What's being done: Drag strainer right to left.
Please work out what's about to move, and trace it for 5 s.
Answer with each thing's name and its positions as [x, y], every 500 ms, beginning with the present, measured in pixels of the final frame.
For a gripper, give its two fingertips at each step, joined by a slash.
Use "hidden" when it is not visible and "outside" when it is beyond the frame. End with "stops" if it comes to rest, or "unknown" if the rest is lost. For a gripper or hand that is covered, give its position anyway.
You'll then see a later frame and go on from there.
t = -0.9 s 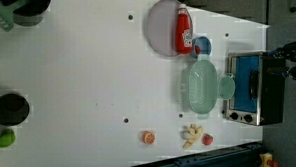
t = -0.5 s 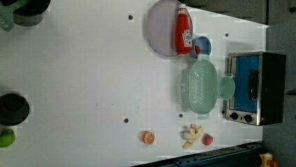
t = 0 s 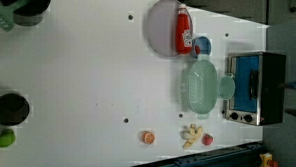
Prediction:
green oval strainer: [200, 87] [200, 87] [200, 87] [200, 87] [192, 86] [182, 86] [168, 84] [151, 89] [135, 92] [122, 93] [114, 93]
black robot gripper: [277, 86]/[285, 112] [222, 88]/[228, 109] [193, 84]/[196, 104] [191, 81]/[192, 101] [184, 81]/[184, 101] [171, 80]/[172, 101] [155, 77]/[156, 98] [135, 84]/[139, 105] [116, 84]/[120, 108] [102, 83]/[105, 107] [94, 84]/[97, 108]

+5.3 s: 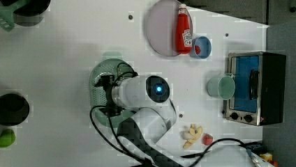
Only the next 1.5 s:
black robot gripper: [95, 85]/[99, 108] [165, 74]/[173, 97] [240, 52]/[250, 80] outside

